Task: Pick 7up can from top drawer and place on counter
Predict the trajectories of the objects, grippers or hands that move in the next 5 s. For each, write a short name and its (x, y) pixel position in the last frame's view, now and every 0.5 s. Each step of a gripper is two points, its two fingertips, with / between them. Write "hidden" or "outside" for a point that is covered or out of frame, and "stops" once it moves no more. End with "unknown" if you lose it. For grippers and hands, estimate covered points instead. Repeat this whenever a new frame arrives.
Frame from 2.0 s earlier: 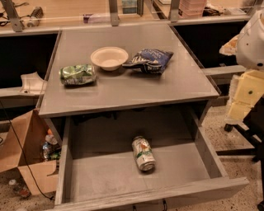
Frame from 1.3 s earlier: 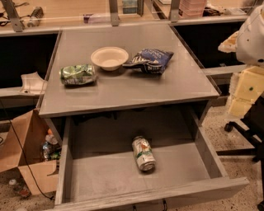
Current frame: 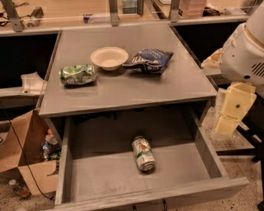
robot gripper with yellow fingers: (219, 137)/(202, 66) (207, 147)/(198, 77) (199, 155)/(193, 87) (194, 162)/(187, 96) (187, 168)/(182, 103) (180, 172)/(177, 110) (174, 177)/(172, 116) (169, 179)/(170, 119) (163, 178)/(166, 121) (157, 176)/(161, 122) (151, 175)/(157, 123)

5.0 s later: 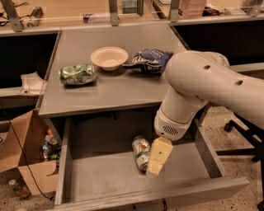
robot gripper with yellow fingers: (151, 175)/(157, 123) (149, 172)/(157, 125) (149, 173)/(159, 127) (148, 175)/(159, 130) (145, 175)/(157, 131) (145, 173)/(159, 131) (150, 169)/(167, 131) (157, 166)/(179, 133) (164, 164)/(187, 137) (170, 163)/(196, 140) (172, 164)/(199, 141)

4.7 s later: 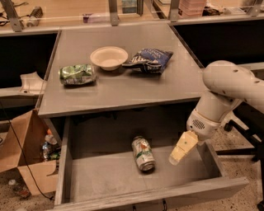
robot gripper with yellow fingers: (172, 162)/(199, 141) (172, 164)/(198, 141) (172, 167)/(198, 141) (166, 166)/(196, 142) (161, 164)/(196, 142) (154, 160)/(194, 140) (148, 159)/(191, 141) (143, 159)/(187, 142) (137, 160)/(183, 143) (133, 158)/(181, 143) (128, 161)/(176, 147)

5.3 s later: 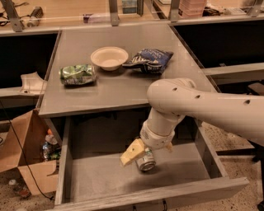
white and green 7up can: (143, 154) (143, 154) (143, 154) (143, 154) (143, 154) (142, 154) (138, 155) (138, 156) (143, 155) (151, 153) (159, 152)
robot gripper with yellow fingers: (122, 164)/(171, 150) (114, 163)/(163, 152) (114, 161)/(163, 152) (115, 157)/(164, 152) (119, 158)/(160, 155) (124, 160)/(155, 157) (130, 162)/(149, 159) (129, 162)/(148, 159) (134, 161)/(154, 158) (142, 160)/(163, 158) (151, 158)/(171, 157)

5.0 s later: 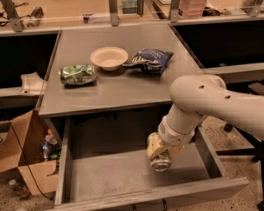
white and green 7up can: (159, 152) (162, 145) (165, 139) (170, 135) (171, 127) (171, 110) (169, 99) (162, 94) (155, 89) (145, 88) (140, 87)
robot gripper with yellow fingers: (151, 158)/(171, 157) (153, 152)/(175, 150) (156, 146)/(178, 144) (161, 142)/(183, 140) (162, 134)/(184, 131) (162, 116)/(185, 113) (160, 103)/(183, 101) (153, 98)/(176, 95) (147, 93)/(170, 89) (137, 91)/(159, 87) (132, 91)/(154, 87)

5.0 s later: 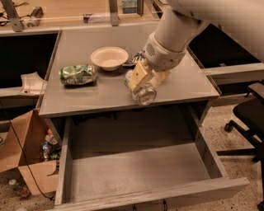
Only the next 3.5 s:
white and green 7up can: (140, 87) (131, 84) (123, 82) (126, 83) (127, 83) (128, 83) stops
robot gripper with yellow fingers: (132, 91)/(154, 87) (123, 87)/(145, 83) (115, 84)/(137, 80) (119, 85)/(138, 81) (120, 85)/(139, 82) (121, 85)/(140, 81) (121, 85)/(141, 81) (114, 84)/(149, 80)

